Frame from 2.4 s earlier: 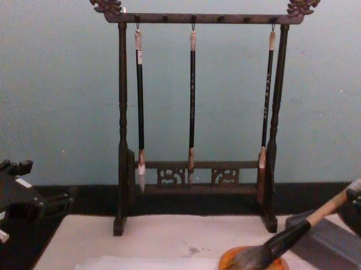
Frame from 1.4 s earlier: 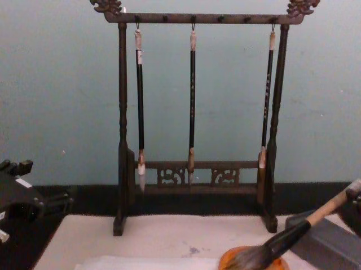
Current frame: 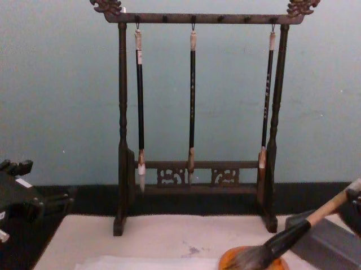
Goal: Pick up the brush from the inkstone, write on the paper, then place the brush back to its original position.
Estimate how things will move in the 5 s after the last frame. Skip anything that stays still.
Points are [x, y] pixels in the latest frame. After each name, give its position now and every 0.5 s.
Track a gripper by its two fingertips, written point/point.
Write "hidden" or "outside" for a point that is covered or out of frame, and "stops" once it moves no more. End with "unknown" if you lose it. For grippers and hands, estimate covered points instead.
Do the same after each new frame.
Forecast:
robot's right gripper: [349, 191]/outside [349, 191]/outside [349, 191]/outside outside outside outside [335, 174]/[352, 210] [327, 170]/[344, 205] [328, 174]/[342, 202] [333, 183]/[339, 195] [336, 186]/[339, 192]

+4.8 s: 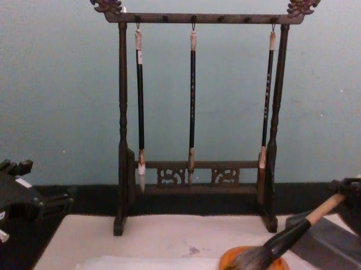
large calligraphy brush: [293, 232] [294, 229] [295, 222] [281, 187] [252, 171] [225, 174] [213, 176] [214, 176] [208, 177] [186, 187] [178, 209]
robot's right gripper: [336, 186]/[338, 192] [336, 186]/[339, 192] [338, 174]/[341, 181] [321, 122]/[324, 127] [258, 98]/[263, 100] [219, 97]/[224, 96] [206, 100]/[211, 98] [207, 100]/[212, 98] [202, 100]/[208, 98] [163, 105]/[169, 102] [158, 129]/[163, 126]

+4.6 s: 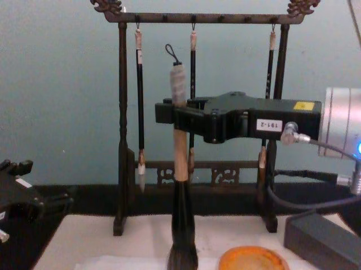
large calligraphy brush: [182, 189] [177, 214] [184, 212] [192, 210] [182, 217] [173, 223] [163, 229] [174, 236] [197, 222] [204, 216] [192, 190]
robot's right gripper: [160, 107]/[166, 104] [157, 131]/[163, 128] [156, 139]/[162, 136] [175, 133]/[180, 130] [195, 128]/[201, 125] [180, 106]/[185, 104] [144, 143]/[150, 140] [155, 155]/[160, 152] [180, 144]/[186, 142] [189, 139]/[194, 136] [185, 109]/[191, 108]

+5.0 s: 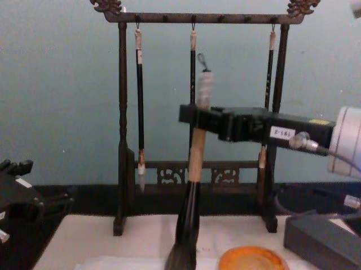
large calligraphy brush: [192, 190] [230, 178] [273, 183] [291, 193] [305, 200] [305, 201] [305, 200] [301, 204] [296, 220] [295, 226] [297, 230]
robot's right gripper: [185, 109]/[191, 108] [253, 102]/[258, 106] [305, 118]/[309, 123] [344, 128]/[348, 134] [344, 142]/[348, 148] [343, 142]/[347, 148] [347, 140]/[351, 146] [340, 150]/[344, 156] [336, 169]/[340, 175] [339, 178]/[342, 185] [338, 184]/[341, 191]

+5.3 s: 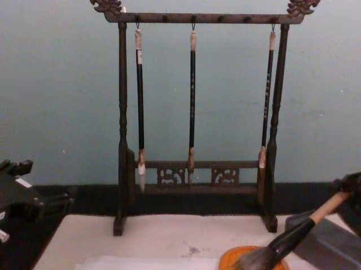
robot's right gripper: [338, 185]/[341, 192] [338, 185]/[342, 192] [332, 175]/[345, 200] [329, 169]/[349, 207] [334, 174]/[355, 212] [350, 171]/outside [354, 151]/outside [326, 152]/outside [307, 185]/[350, 172] [299, 208]/[340, 191] [299, 208]/[341, 191]

